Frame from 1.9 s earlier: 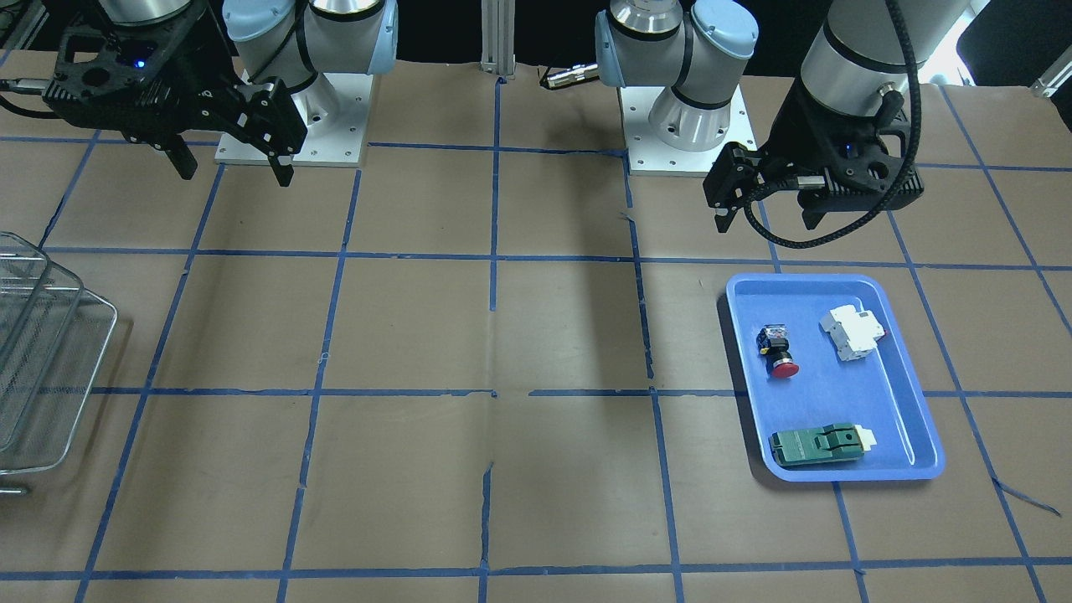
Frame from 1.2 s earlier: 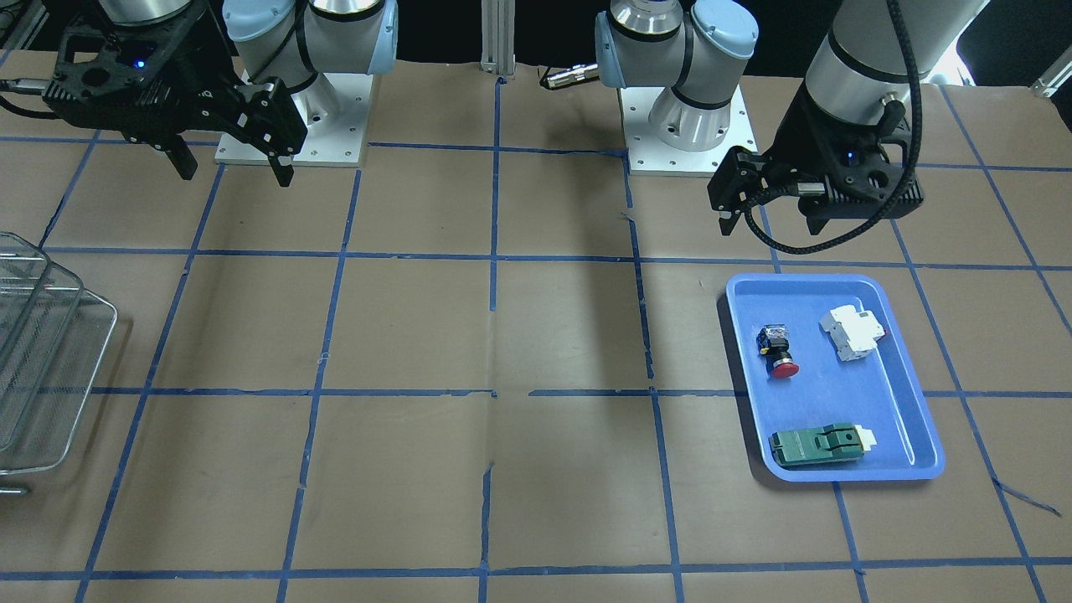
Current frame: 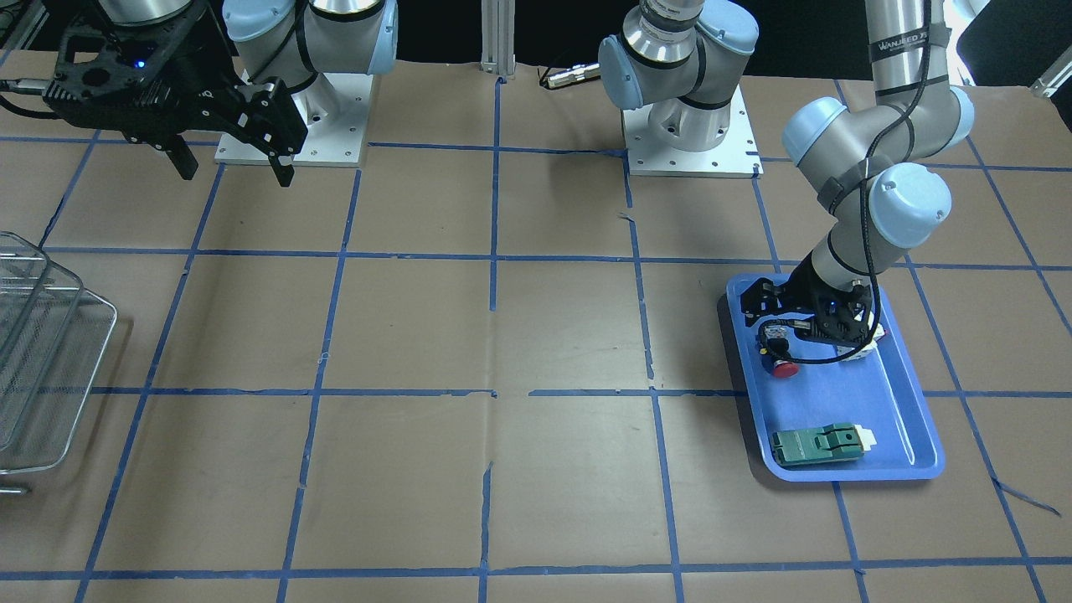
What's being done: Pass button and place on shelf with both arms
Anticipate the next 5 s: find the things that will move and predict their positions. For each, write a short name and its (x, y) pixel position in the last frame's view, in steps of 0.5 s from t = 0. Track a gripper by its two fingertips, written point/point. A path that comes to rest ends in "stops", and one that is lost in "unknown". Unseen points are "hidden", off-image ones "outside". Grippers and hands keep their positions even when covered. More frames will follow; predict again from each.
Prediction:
red-capped push button: (777, 350) (777, 350) (777, 350) (777, 350) (756, 339) (733, 328) (711, 316) (587, 268) (475, 221) (450, 199) (438, 191)
robot's left gripper: (803, 332)/(748, 324) (803, 342)/(749, 334) (802, 345)/(751, 338) (790, 342)/(749, 337) (776, 337)/(752, 334) (782, 332)/(758, 328) (714, 303)/(696, 297) (564, 251)/(549, 243) (452, 194)/(439, 177) (429, 184)/(421, 158) (421, 155)/(419, 125)
robot's right gripper: (285, 183)/(196, 176) (285, 183)/(196, 176) (285, 182)/(196, 176) (285, 182)/(196, 176) (285, 182)/(196, 176) (285, 182)/(196, 176) (285, 183)/(196, 176) (285, 183)/(196, 176) (285, 183)/(196, 176) (273, 187)/(184, 181) (194, 194)/(112, 200)

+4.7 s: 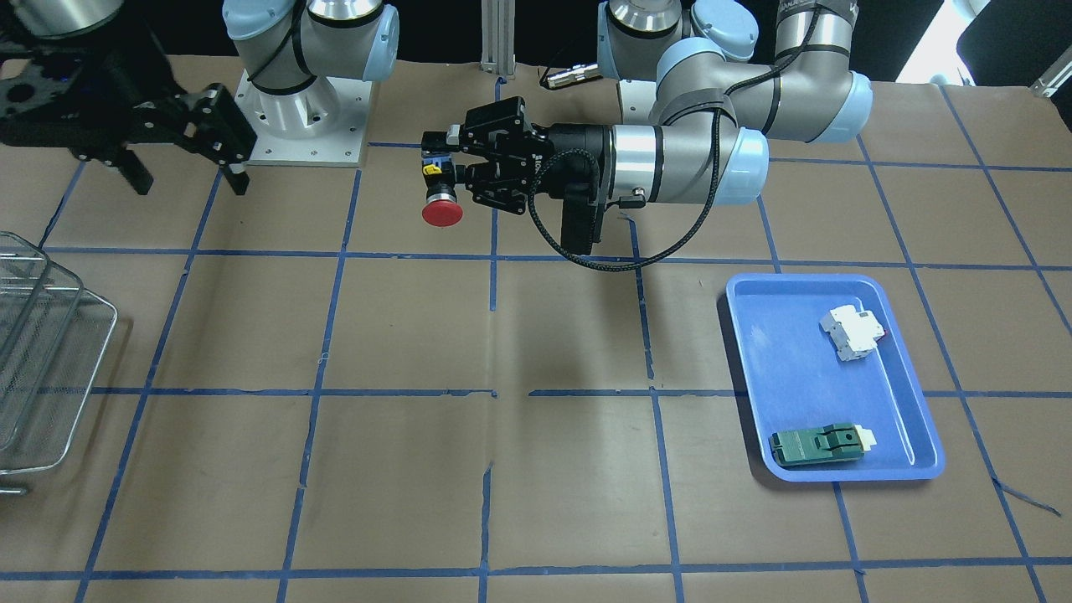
red-capped push button: (439, 189) (438, 192) (436, 195) (435, 196) (435, 196) (435, 196) (435, 196) (435, 196) (435, 196) (358, 192) (242, 187)
robot's left gripper: (425, 170)/(419, 142) (421, 153)/(420, 123) (419, 169)/(419, 142) (418, 170)/(418, 143) (418, 170)/(418, 143) (418, 170)/(417, 143) (418, 170)/(417, 143) (418, 170)/(417, 143) (424, 181)/(424, 131) (455, 204)/(452, 149) (554, 284)/(544, 249)
robot's right gripper: (243, 190)/(154, 189) (188, 191)/(118, 203) (300, 176)/(252, 209) (404, 180)/(358, 229) (422, 202)/(379, 253) (455, 206)/(411, 256) (464, 204)/(424, 246) (463, 212)/(443, 232) (463, 211)/(444, 231) (441, 219)/(421, 238) (344, 230)/(314, 245)

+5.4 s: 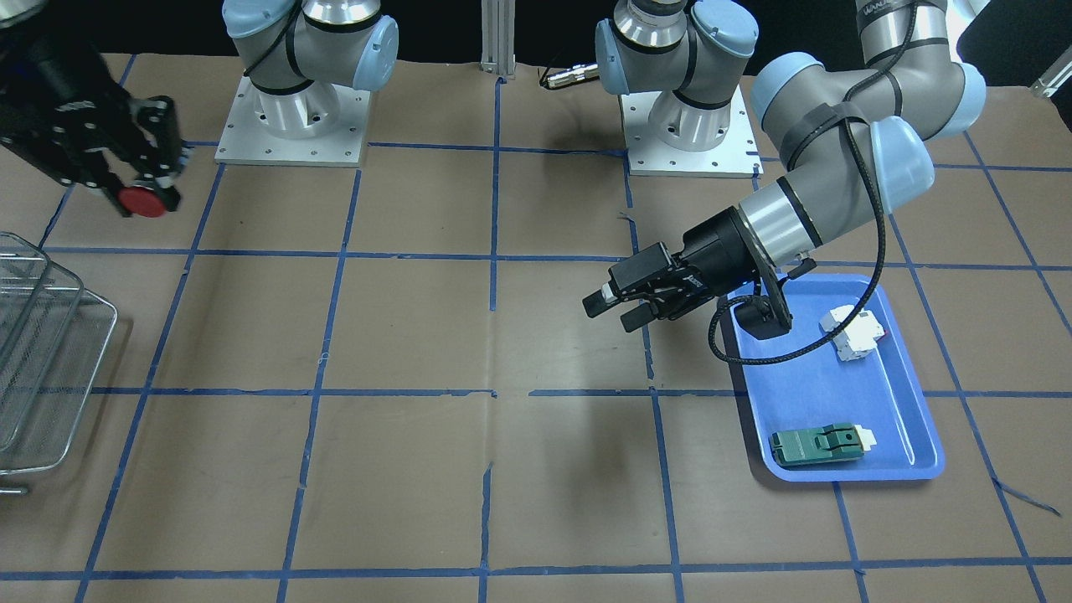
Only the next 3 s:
robot's left gripper: (620, 326)/(586, 311) (724, 302)/(666, 309) (784, 221)/(707, 233) (785, 211)/(707, 218) (806, 224)/(724, 228) stops
robot's right gripper: (177, 209)/(138, 215) (3, 192)/outside outside outside outside outside (137, 230)/(49, 222)

